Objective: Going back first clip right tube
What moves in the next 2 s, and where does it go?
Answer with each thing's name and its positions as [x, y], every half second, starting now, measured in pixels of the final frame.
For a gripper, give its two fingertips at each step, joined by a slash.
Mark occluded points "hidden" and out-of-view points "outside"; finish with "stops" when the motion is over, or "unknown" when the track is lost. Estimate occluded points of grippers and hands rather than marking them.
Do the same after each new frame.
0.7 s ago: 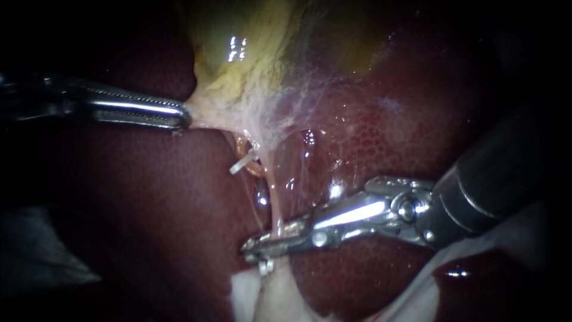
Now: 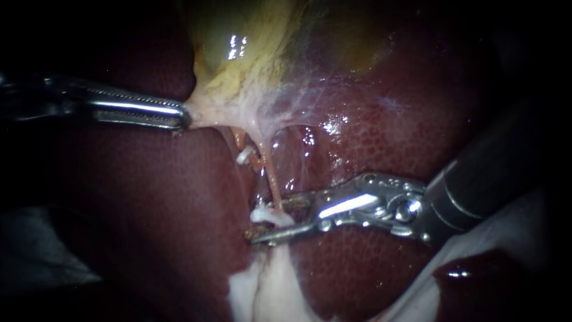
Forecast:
white surgical clip: [271, 216] [266, 224] [269, 224] [273, 226] [280, 228]
left gripper: [189, 114]/[185, 125] [189, 115]/[184, 126] [188, 115]/[183, 126] [198, 118]/[193, 130] [221, 129]/[216, 140]
right gripper: [267, 203]/[250, 240] [275, 191]/[260, 232] [314, 170]/[313, 225] [346, 151]/[343, 209] [351, 155]/[349, 211]

